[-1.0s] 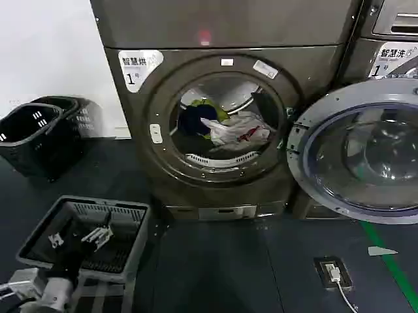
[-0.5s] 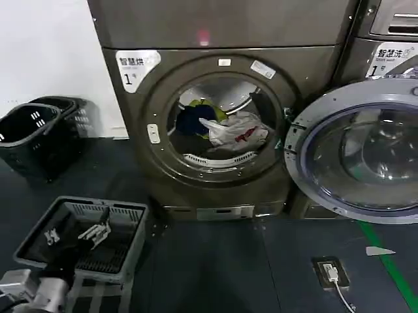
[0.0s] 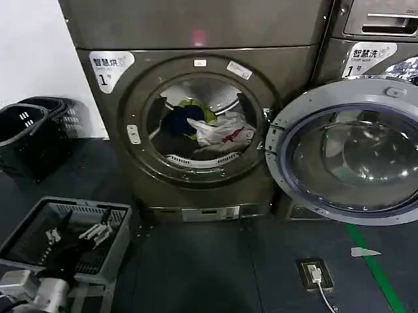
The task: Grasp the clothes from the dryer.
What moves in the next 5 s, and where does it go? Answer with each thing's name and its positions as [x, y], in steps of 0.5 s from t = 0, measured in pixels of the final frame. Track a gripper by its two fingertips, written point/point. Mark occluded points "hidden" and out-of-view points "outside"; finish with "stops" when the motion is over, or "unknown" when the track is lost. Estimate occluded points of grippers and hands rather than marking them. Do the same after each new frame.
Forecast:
white garment with red print: [221, 131] [209, 131] [195, 131] [190, 132] [187, 135] [186, 143] [184, 154] [184, 166] [184, 178] [184, 184] [184, 185]
robot's left gripper: [89, 208]/[118, 205] [90, 208]/[119, 205] [92, 208]/[121, 205] [95, 205]/[124, 203] [103, 202]/[131, 201] [105, 203]/[132, 202] [104, 202]/[132, 201] [104, 202]/[132, 201] [103, 202]/[131, 202] [112, 190]/[138, 191] [129, 159]/[151, 159]

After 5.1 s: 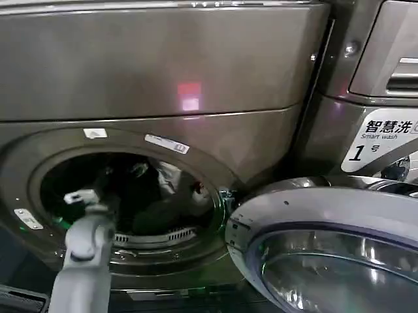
white garment with red print: [184, 185] [184, 185] [184, 185] [184, 185] [184, 185] [185, 185] [187, 185] [188, 186] [187, 186] [178, 178] [170, 177]
robot's left gripper: [132, 153]/[154, 152] [151, 130]/[169, 128] [162, 119]/[180, 119] [180, 124]/[195, 128] [201, 151]/[209, 165] [193, 169]/[194, 185] [191, 186]/[191, 186] [192, 185]/[192, 185] [200, 182]/[200, 182] [204, 144]/[204, 144] [173, 119]/[173, 119]

